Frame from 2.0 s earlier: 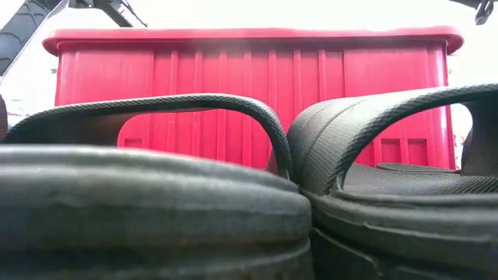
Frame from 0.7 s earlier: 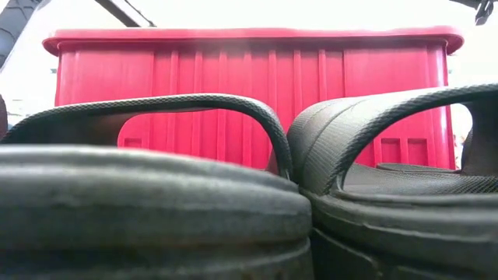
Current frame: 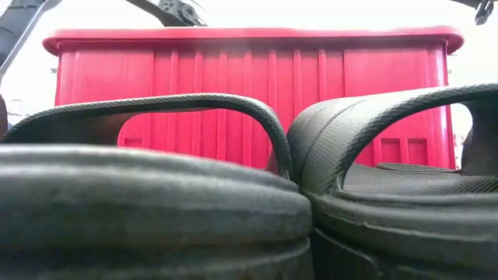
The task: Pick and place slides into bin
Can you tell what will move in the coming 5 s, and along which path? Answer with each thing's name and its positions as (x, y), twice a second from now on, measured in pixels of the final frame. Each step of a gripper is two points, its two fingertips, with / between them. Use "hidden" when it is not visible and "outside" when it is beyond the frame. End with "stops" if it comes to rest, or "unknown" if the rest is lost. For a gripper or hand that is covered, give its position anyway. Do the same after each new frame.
left gripper: (230, 105)/(253, 109) (214, 136)/(237, 140) (202, 149)/(224, 153) (200, 152)/(220, 154) (195, 152)/(214, 154) (195, 152)/(214, 154) (195, 148)/(218, 152) (224, 96)/(254, 97) outside outside outside

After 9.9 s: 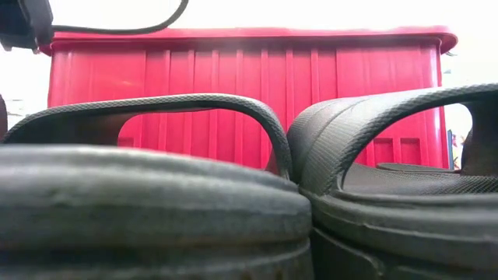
black slide sandal: (2, 123) (4, 121) hidden hidden hidden hidden (253, 16) (292, 35) (300, 47) hidden hidden
left gripper: outside outside outside outside outside outside (237, 31)/(245, 35) (268, 78)/(276, 82) (265, 86)/(278, 88) (245, 77)/(271, 75) (237, 83)/(268, 79)

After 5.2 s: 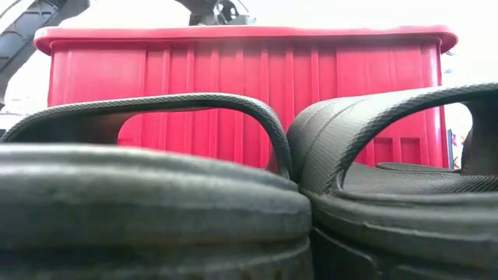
left gripper: (237, 89)/(268, 86) (237, 124)/(261, 124) (222, 156)/(241, 156) (221, 156)/(240, 156) (219, 154)/(239, 154) (226, 144)/(245, 144) (241, 86)/(268, 86) outside outside outside outside

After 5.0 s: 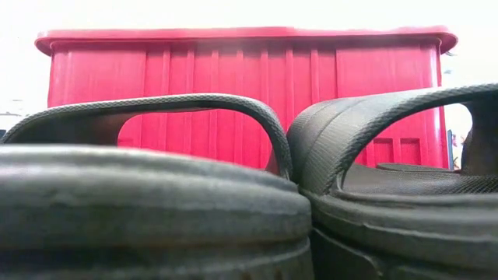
black slide sandal: (148, 196) (148, 196) (148, 196) (148, 195) (152, 172) hidden hidden (317, 19) hidden hidden hidden
left gripper: outside outside outside outside outside outside outside outside (189, 21)/(173, 51) (190, 33)/(172, 62) (190, 43)/(170, 72)
right gripper: outside (198, 0)/(205, 5) (171, 52)/(187, 110) (168, 79)/(182, 133) (171, 73)/(179, 106) outside outside (305, 16)/(310, 25) (302, 51)/(306, 59) (293, 90)/(298, 98) (291, 106)/(297, 114)

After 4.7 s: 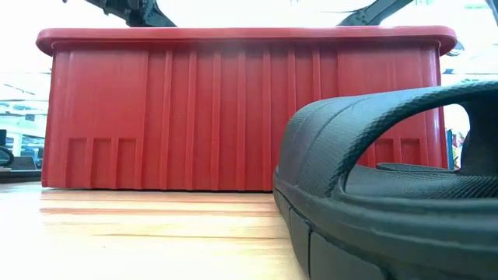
red plastic bin: (246, 110) (246, 110) (246, 110) (243, 110) (239, 108) stops
left gripper: (191, 40)/(171, 70) (189, 45)/(170, 73) (187, 49)/(168, 76) (185, 52)/(166, 79) (183, 53)/(165, 80) (180, 54)/(163, 82) (179, 57)/(163, 83) (179, 68)/(160, 92) (176, 76)/(156, 100) stops
right gripper: (288, 101)/(294, 109) (293, 109)/(299, 117) (298, 117)/(304, 125) (299, 122)/(305, 129) (297, 123)/(304, 131) (295, 123)/(304, 133) (289, 111)/(305, 131) (275, 80)/(294, 106) (294, 86)/(314, 110) (306, 93)/(325, 116) (306, 90)/(325, 114)

